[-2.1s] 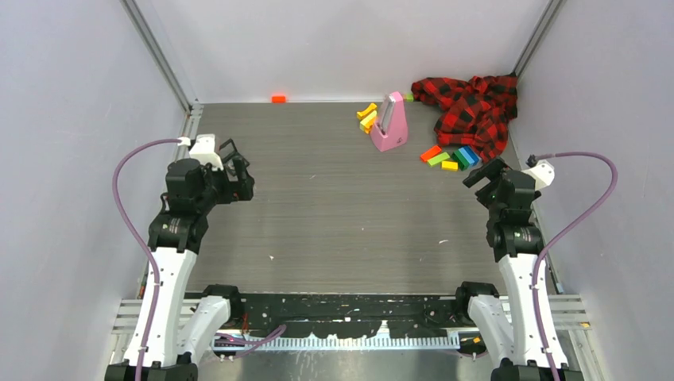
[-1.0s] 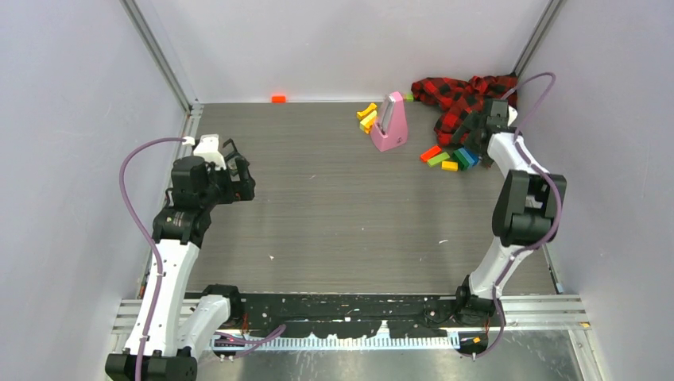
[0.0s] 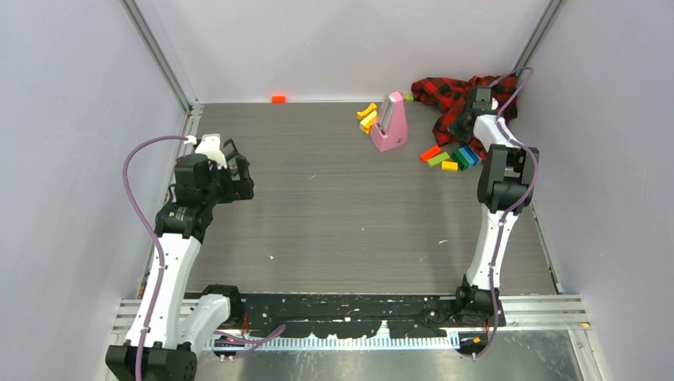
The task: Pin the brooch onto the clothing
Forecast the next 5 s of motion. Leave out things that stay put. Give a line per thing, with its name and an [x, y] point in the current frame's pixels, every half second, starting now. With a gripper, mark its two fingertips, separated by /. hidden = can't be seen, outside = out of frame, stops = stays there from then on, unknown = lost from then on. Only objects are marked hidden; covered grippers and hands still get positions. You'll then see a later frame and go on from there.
red and black plaid shirt: [472, 111] [476, 102] [477, 125] [453, 191] [436, 167] [429, 163] [428, 163] [430, 161] [401, 172] [377, 181] [377, 181]
robot's left gripper: [219, 184]/[251, 181] [235, 178]/[266, 181] [289, 168]/[309, 188] [349, 210]/[359, 232] [362, 220]/[382, 238] [382, 227]/[400, 245] [389, 229]/[390, 230] [319, 163]/[320, 163] [288, 164]/[289, 164] [280, 187]/[280, 187] [275, 185]/[275, 185]
robot's right gripper: [449, 134]/[450, 135] [483, 58]/[483, 58] outside [499, 29]/[499, 29] [479, 49]/[479, 49] [480, 55]/[481, 55] [481, 63]/[481, 63] [495, 57]/[495, 57] [463, 82]/[481, 99] [443, 164]/[456, 177] [407, 216]/[422, 226]

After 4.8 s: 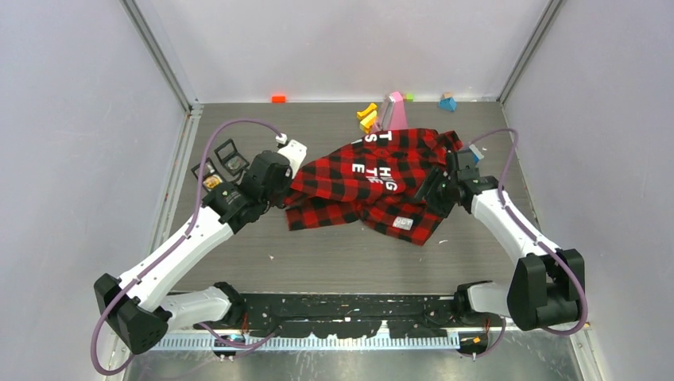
red and black plaid shirt: [377, 181] [377, 181] [374, 182] [373, 172] [388, 149] [391, 170] [386, 148] [367, 72] [367, 184] [363, 200] [363, 200]
robot's left gripper: [276, 185]/[277, 185] [274, 185]/[275, 185] [274, 185]/[275, 185] [267, 131]/[268, 132] [208, 80]/[209, 80] [239, 88]/[240, 88] [275, 77]/[276, 77] [230, 47]/[231, 47] [276, 232]/[292, 230] [280, 219]/[306, 214] [304, 210]/[327, 205]
robot's right gripper: [413, 200]/[427, 210] [410, 221]/[424, 231] [400, 219]/[400, 219] [439, 104]/[439, 104] [542, 26]/[542, 26] [555, 51]/[555, 51] [477, 26]/[477, 26] outside [441, 196]/[449, 211] [441, 185]/[459, 209] [412, 201]/[426, 220]

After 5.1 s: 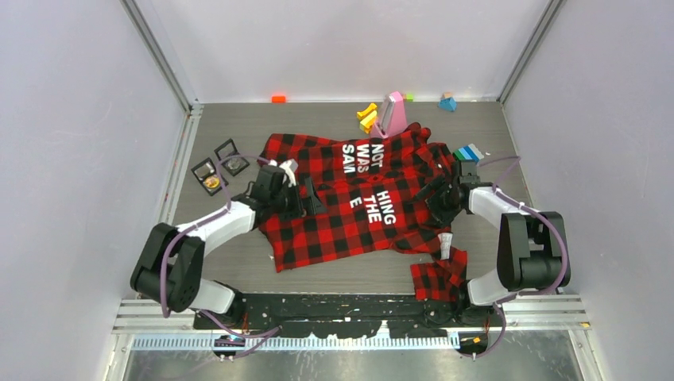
red and black plaid shirt: [363, 200] [360, 208] stops
robot's left gripper: [303, 215]/[326, 210] [294, 230]/[318, 223] [285, 232]/[310, 224] [296, 142]/[321, 135] [296, 143]/[316, 143] [297, 152]/[307, 152] [286, 149]/[287, 149] [283, 147]/[296, 143] [294, 146]/[315, 141] [289, 199]/[310, 192] [283, 214]/[304, 208]
robot's right gripper: [410, 203]/[425, 222] [414, 216]/[430, 238] [423, 220]/[443, 242] [427, 138]/[449, 155] [425, 144]/[436, 154] [426, 154]/[426, 154] [429, 140]/[429, 140] [431, 110]/[446, 121] [428, 155]/[448, 168] [397, 215]/[416, 223] [393, 233]/[413, 243]

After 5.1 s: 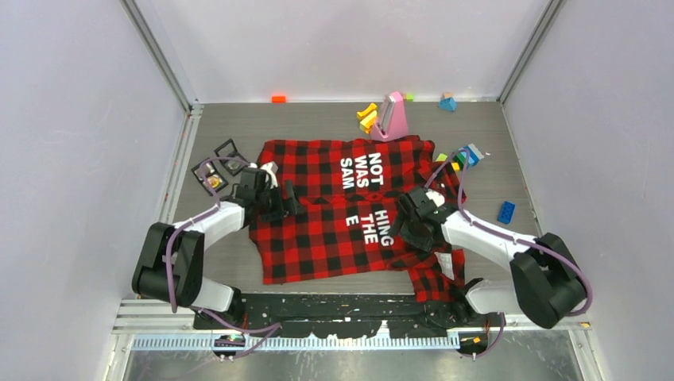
round gold and white brooch: [212, 182] [212, 182] [212, 182] [212, 182] [212, 182] [212, 182] [211, 182] [207, 180] [246, 171] [283, 181] [311, 195]
robot's left gripper: [282, 215]/[303, 209] [266, 201]/[292, 193] [207, 184]/[231, 168] [201, 186]/[220, 172] [204, 189]/[219, 179] [203, 187]/[213, 180] [204, 182]/[208, 179] [207, 181]/[207, 181] [237, 164]/[238, 164] [300, 191]/[300, 192] [303, 195]/[303, 195]
robot's right gripper: [393, 235]/[413, 245] [396, 232]/[422, 245] [391, 201]/[419, 211] [389, 197]/[416, 206] [392, 195]/[420, 205] [395, 197]/[422, 208] [395, 198]/[422, 208] [396, 200]/[423, 211] [381, 198]/[407, 204] [344, 188]/[354, 189] [321, 191]/[325, 190]

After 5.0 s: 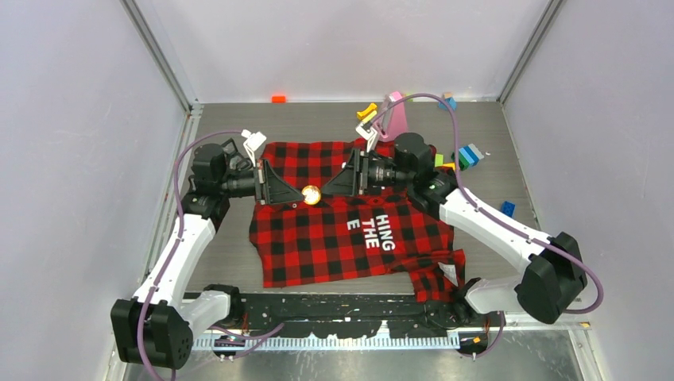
robot's left gripper: [303, 195]/[303, 195] [303, 195]/[303, 195] [303, 194]/[303, 194] [294, 189]/[305, 189] [290, 190]/[305, 177] [303, 201]/[317, 187] [305, 199]/[318, 184] [314, 194]/[320, 187] [319, 191]/[320, 190] [318, 189]/[318, 189] [317, 183]/[318, 183]
robot's right gripper: [322, 190]/[326, 189] [318, 195]/[321, 195] [316, 196]/[316, 196] [323, 198]/[323, 198] [327, 200]/[327, 200] [326, 194]/[326, 193] [325, 195]/[325, 195] [323, 198]/[323, 198] [323, 202]/[323, 202] [318, 208]/[338, 188] [332, 190]/[346, 185]

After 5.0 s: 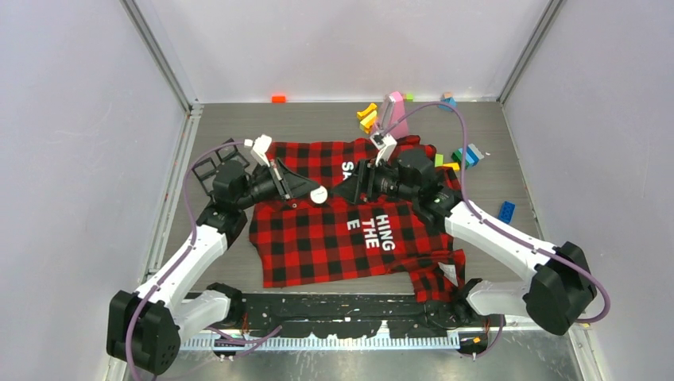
round gold and white brooch: [318, 195] [321, 196] [321, 197] [319, 196] [329, 177] [334, 168] [336, 166] [338, 168] [340, 183] [337, 209] [335, 215]
robot's left gripper: [317, 183]/[318, 183] [321, 183]/[321, 183] [322, 184]/[322, 185] [321, 183]/[323, 183] [317, 182]/[324, 178] [327, 175]/[329, 172] [334, 172]/[334, 170] [338, 170]/[338, 170] [338, 184]/[338, 184] [332, 216]/[332, 216] [332, 217]/[332, 217]
robot's right gripper: [332, 190]/[345, 185] [327, 195]/[331, 194] [328, 196]/[329, 196] [328, 195]/[328, 195] [338, 181]/[338, 181] [343, 169]/[343, 169] [344, 170]/[344, 170] [345, 170]/[345, 170] [356, 182]/[363, 181] [349, 200]/[350, 199] [339, 213]/[340, 212]

